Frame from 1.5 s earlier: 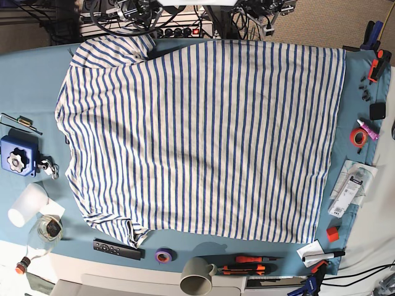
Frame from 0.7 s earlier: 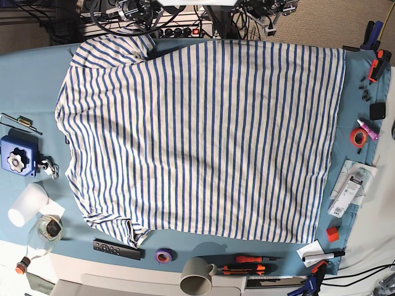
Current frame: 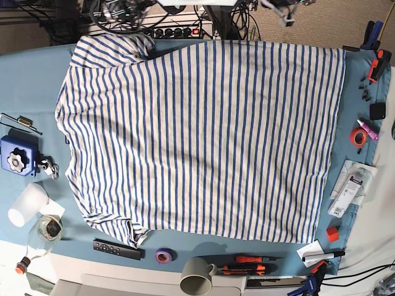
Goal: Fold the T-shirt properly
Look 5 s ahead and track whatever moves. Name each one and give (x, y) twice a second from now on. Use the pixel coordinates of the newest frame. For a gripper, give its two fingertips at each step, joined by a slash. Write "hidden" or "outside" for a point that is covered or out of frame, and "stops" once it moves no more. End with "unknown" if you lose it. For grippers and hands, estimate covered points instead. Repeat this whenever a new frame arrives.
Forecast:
robot's left gripper: (263, 7)/(263, 7) outside outside (332, 3)/(331, 3) (352, 33)/(351, 33) (357, 55)/(346, 53) (357, 55)/(346, 53) (357, 57)/(346, 55) (357, 59)/(347, 56) (358, 63)/(347, 61) (358, 63)/(347, 61)
robot's right gripper: (140, 7)/(135, 8) (119, 1)/(114, 3) outside outside (114, 32)/(107, 34) (104, 41)/(97, 44) (99, 47)/(78, 50) (79, 47)/(61, 47) (98, 57)/(82, 56) (111, 56)/(97, 55) (116, 46)/(104, 46)

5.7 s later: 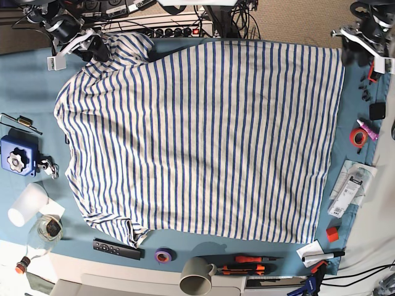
blue and white striped T-shirt: (199, 140) (199, 140) (199, 140) (199, 140) (199, 139) (197, 136) (196, 133) (197, 137) (198, 145) (197, 153) (195, 161)
robot's left gripper: (359, 67)/(344, 67) (343, 70)/(329, 70) (343, 70)/(330, 71) (330, 65)/(328, 65) (327, 63)/(325, 63) (325, 60)/(323, 60) (345, 66)/(343, 65) (350, 72)/(348, 72) (361, 95)/(359, 95) (356, 102)/(354, 102) (355, 120)/(353, 120)
robot's right gripper: (116, 45)/(105, 45) (116, 45)/(105, 45) (116, 45)/(105, 45) (115, 41)/(112, 41) (113, 37)/(111, 37) (86, 46)/(84, 46) (56, 50)/(54, 50) (53, 68)/(52, 68) (46, 79)/(45, 79) (45, 95)/(44, 95) (47, 111)/(46, 111)

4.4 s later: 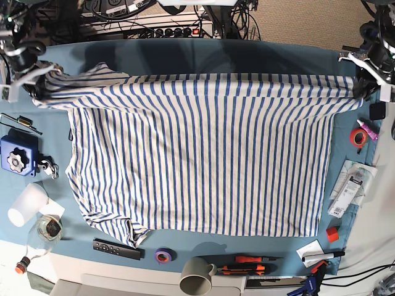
blue and white striped T-shirt: (197, 152) (196, 159) (194, 167) (192, 173) (192, 176) stops
robot's left gripper: (360, 100)/(358, 99) (354, 117)/(352, 117) (356, 134)/(354, 134) (335, 155)/(334, 154) (331, 173)/(329, 173) (333, 175)/(325, 175) (332, 178)/(323, 177) (333, 151)/(324, 150) (321, 143)/(313, 143) (317, 143)/(309, 142) (317, 143)/(309, 142)
robot's right gripper: (44, 90)/(42, 90) (47, 109)/(45, 109) (51, 121)/(49, 121) (58, 145)/(56, 145) (62, 165)/(61, 164) (66, 165)/(61, 163) (62, 177)/(54, 174) (60, 170)/(52, 168) (45, 145)/(39, 142) (50, 125)/(40, 120) (75, 125)/(65, 121)

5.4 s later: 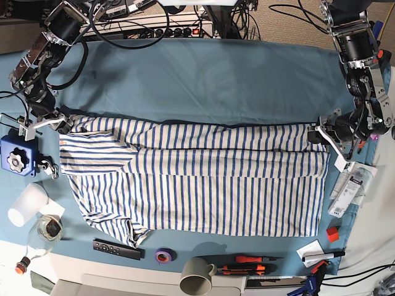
blue and white striped T-shirt: (191, 179) (191, 174) (192, 170) (193, 165) (196, 137) (197, 121) stops
robot's left gripper: (317, 143)/(309, 142) (313, 142)/(312, 142) (330, 141)/(329, 141) (326, 121)/(325, 120) (343, 95)/(343, 95) (346, 79)/(345, 79) (350, 79)/(342, 76) (359, 97)/(349, 94) (362, 148)/(352, 146) (343, 173)/(324, 168) (344, 174)/(325, 170)
robot's right gripper: (72, 127)/(63, 121) (64, 123)/(63, 122) (60, 127)/(59, 127) (56, 102)/(55, 102) (44, 79)/(43, 79) (45, 71)/(44, 70) (56, 62)/(52, 61) (56, 67)/(52, 66) (36, 121)/(32, 120) (57, 136)/(52, 136) (77, 172)/(73, 171)

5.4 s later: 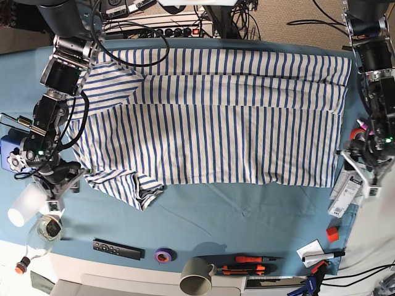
robot's left gripper: (364, 171)/(345, 170) (371, 167)/(354, 167) (370, 167)/(352, 167) (368, 168)/(350, 168) stops
robot's right gripper: (79, 183)/(70, 184) (100, 187)/(85, 194) (105, 172)/(91, 178) (110, 185)/(95, 191) (119, 181)/(108, 185) (100, 180)/(100, 180) (92, 188)/(92, 189) (98, 182)/(98, 182) (104, 178)/(92, 180) (103, 174)/(91, 176) (103, 172)/(92, 175)

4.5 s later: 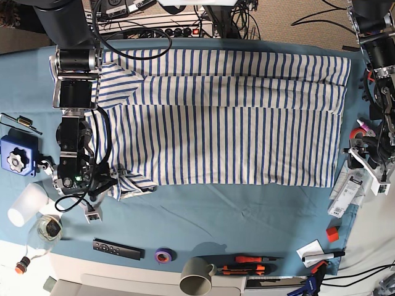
robot's left gripper: (367, 168)/(349, 168) (366, 169)/(348, 169) (366, 170)/(348, 170) (366, 170)/(348, 170) (366, 170)/(348, 170) (349, 186)/(347, 186) (344, 190)/(329, 188) (339, 182)/(326, 181) (333, 179)/(320, 179) (326, 178)/(324, 178) (333, 177)/(332, 177)
robot's right gripper: (103, 174)/(91, 176) (103, 172)/(92, 175) (100, 184)/(88, 187) (107, 171)/(96, 175) (101, 172)/(100, 172) (95, 183)/(93, 183) (94, 179)/(93, 180) (97, 178)/(96, 178) (97, 177)/(95, 177) (96, 190)/(94, 190) (99, 186)/(98, 186)

